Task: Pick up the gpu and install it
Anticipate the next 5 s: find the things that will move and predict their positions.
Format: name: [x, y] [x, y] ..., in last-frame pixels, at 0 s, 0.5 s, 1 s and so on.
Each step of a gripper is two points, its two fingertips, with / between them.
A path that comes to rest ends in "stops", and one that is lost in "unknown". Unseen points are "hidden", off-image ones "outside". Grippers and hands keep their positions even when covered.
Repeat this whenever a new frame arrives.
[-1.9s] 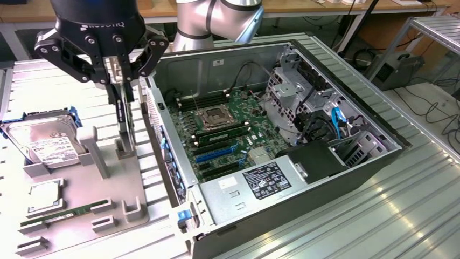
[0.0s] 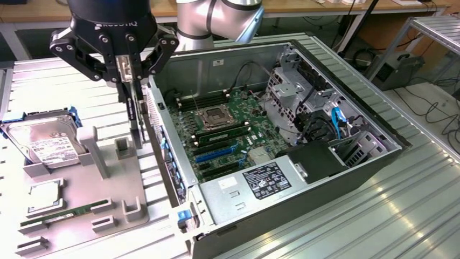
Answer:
graphics card: [133, 101] [135, 101] [137, 101] [139, 100] [142, 100] [144, 100] [146, 99] [148, 99] [150, 99] stops
gripper: [138, 94]/[126, 96] [140, 94]/[128, 95] [142, 93]/[130, 95] [145, 93]/[132, 95] [147, 93]/[135, 94] [149, 92]/[137, 94] [150, 92]/[138, 94] [152, 92]/[140, 93] [154, 91]/[142, 93] stops

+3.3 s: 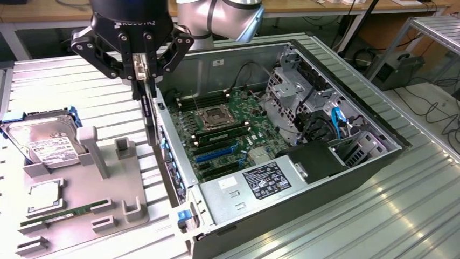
graphics card: [147, 99] [149, 99] [151, 99] [152, 99] [155, 98] [157, 98] [160, 97] [163, 97] [165, 97] [167, 97] [170, 97]
gripper: [152, 92]/[140, 93] [153, 92]/[141, 93] [155, 91]/[143, 93] [157, 91]/[145, 93] [158, 91]/[147, 92] [160, 91]/[149, 92] [164, 90]/[152, 92] [166, 90]/[155, 92] [168, 90]/[157, 92] [170, 90]/[159, 92] [172, 90]/[161, 92]

